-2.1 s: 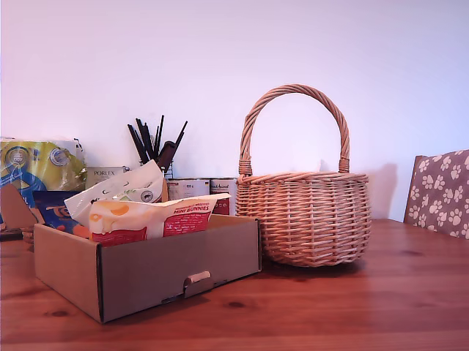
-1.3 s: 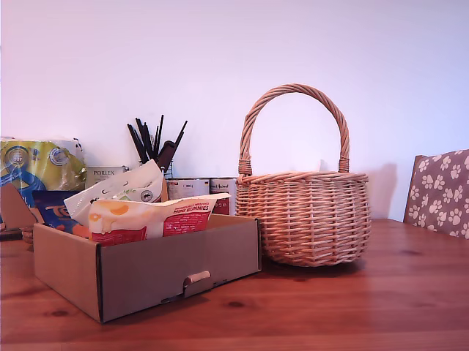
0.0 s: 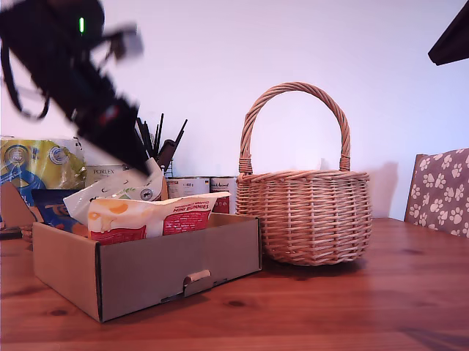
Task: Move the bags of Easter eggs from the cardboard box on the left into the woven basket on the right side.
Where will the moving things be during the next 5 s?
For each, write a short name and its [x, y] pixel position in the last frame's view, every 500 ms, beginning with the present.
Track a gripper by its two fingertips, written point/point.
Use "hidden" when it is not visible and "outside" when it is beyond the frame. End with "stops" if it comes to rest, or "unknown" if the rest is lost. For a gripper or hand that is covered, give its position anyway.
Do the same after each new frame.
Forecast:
clear bag of green and brown eggs with white top: [126, 211] [121, 210] [146, 160] [240, 73] [324, 86] [311, 145] hidden hidden hidden hidden hidden
left gripper: [150, 175]/[145, 175] [128, 219]/[121, 214] [153, 168]/[146, 165] [247, 74]/[241, 74] [334, 87]/[327, 87] [320, 135]/[314, 137] [271, 141]/[262, 140] [223, 147]/[210, 142] [186, 152]/[171, 150] [199, 201]/[170, 193] [187, 250]/[160, 227]
right gripper: [429, 54]/[437, 64] [427, 57]/[435, 67] [424, 63]/[432, 72] stops

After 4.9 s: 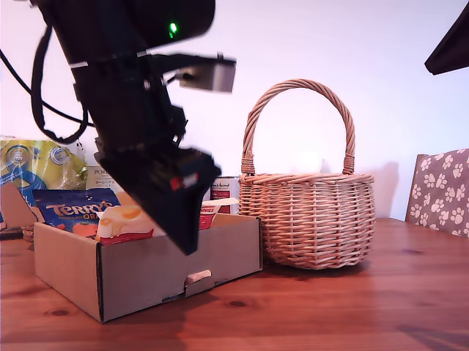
red and white Mini Bunnies bag: [159, 237] [149, 221] [138, 205] [141, 210] [143, 208] [206, 163] [269, 118] [322, 99] [319, 119] [325, 135] [321, 143]
left gripper: [191, 253]/[166, 230] [171, 236]/[136, 218] [152, 219]/[106, 205] [140, 260]/[85, 245] [139, 251]/[127, 239] [206, 199]/[189, 193] [273, 146]/[251, 147] [331, 122]/[305, 127] [323, 147]/[299, 148] [331, 165]/[306, 165] [334, 149]/[296, 149]
right gripper: [425, 64]/[433, 74] [425, 64]/[433, 74] [425, 64]/[433, 74] [424, 64]/[432, 74] [421, 61]/[430, 72] [421, 63]/[429, 73] [420, 64]/[428, 74] [419, 65]/[427, 75] [418, 64]/[427, 74] [418, 64]/[427, 74] [415, 61]/[424, 71]

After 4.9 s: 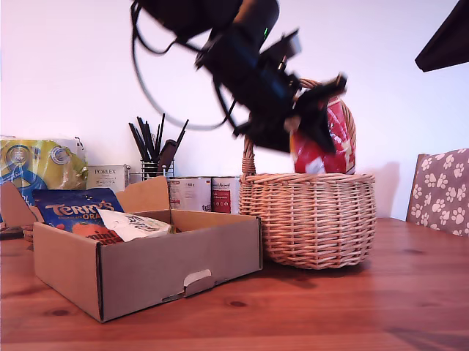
red and white Mini Bunnies bag: [322, 138] [314, 162] [307, 173] [300, 183] stops
left gripper: [333, 154]/[295, 154] [338, 129]/[302, 129] [327, 125]/[307, 127] [317, 122]/[311, 124] [301, 115]/[291, 113] [184, 191]/[177, 191] [178, 210]/[173, 210] [170, 242]/[164, 239] [170, 255]/[163, 252] [178, 252]/[171, 250] [182, 250]/[175, 248]
right gripper: [415, 61]/[424, 71] [415, 61]/[424, 71] [415, 60]/[423, 71] [415, 60]/[423, 70] [415, 60]/[423, 70] [415, 60]/[423, 70] [415, 60]/[423, 70] [386, 67]/[394, 75] [340, 82]/[347, 89] [311, 124]/[317, 129] [311, 174]/[316, 177]

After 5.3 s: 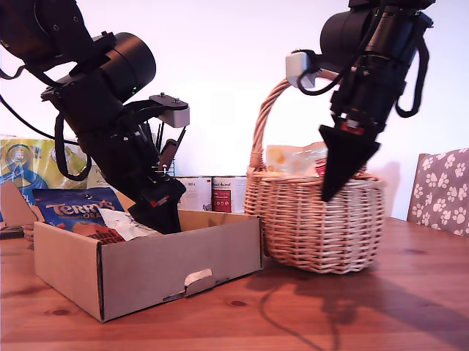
red and white Mini Bunnies bag: [308, 185] [320, 186] [332, 186] [335, 186] stops
white and pale pink candy bag: [142, 235] [141, 235] [141, 235] [141, 236] [141, 236] [145, 239] [151, 239] [159, 183] [210, 121] [272, 60] [352, 111]
woven wicker basket: [315, 200] [330, 201] [345, 203] stops
left gripper: [182, 249]/[176, 247] [184, 245]/[178, 244] [186, 241]/[181, 241] [172, 251]/[165, 247] [153, 263]/[145, 256] [146, 276]/[134, 261] [148, 263]/[139, 254] [154, 188]/[147, 183] [200, 122]/[190, 119] [256, 60]/[240, 59] [339, 113]/[322, 113]
right gripper: [322, 200]/[327, 201] [334, 165]/[340, 167] [346, 130]/[353, 133] outside outside outside outside outside outside outside outside

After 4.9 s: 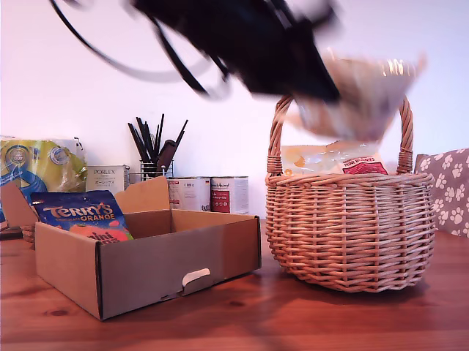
red and white Mini Bunnies bag: [335, 186] [331, 203] stops
white and pale pink candy bag: [352, 97] [355, 158] [351, 183] [347, 184] stops
blue Terry's mini eggs bag: [89, 230] [89, 230] [89, 230] [89, 230] [89, 230] [89, 230] [89, 230] [89, 230] [96, 229] [111, 225] [122, 222]
left gripper: [338, 99]/[319, 99] [344, 168]/[331, 165] [362, 179]/[332, 170] [350, 137]/[322, 132] [286, 106]/[276, 106] [133, 140]/[127, 139] [82, 141]/[78, 143] [83, 187]/[78, 188] [92, 187]/[82, 193] [105, 182]/[83, 195] [120, 199]/[100, 207]

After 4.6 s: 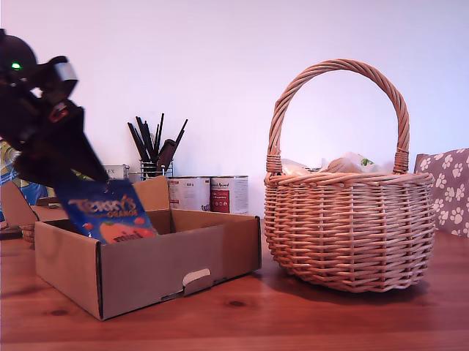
white and pale pink candy bag: [347, 184] [347, 184] [347, 184] [347, 184] [347, 184] [347, 184] [339, 184] [328, 184] [327, 192] stops
blue Terry's mini eggs bag: [114, 224] [124, 222] [133, 220] [148, 200] [170, 130] [278, 70] [321, 84] [343, 117] [344, 145] [337, 146] [354, 159]
left gripper: [108, 181]/[84, 196] [123, 203]/[105, 210] [138, 225]/[126, 224] [154, 213]/[146, 208] [173, 135]/[164, 131] [275, 71]/[263, 70] [323, 91]/[310, 91] [352, 132]/[339, 132] [352, 162]/[337, 161] [344, 132]/[316, 113] [318, 50]/[289, 48]

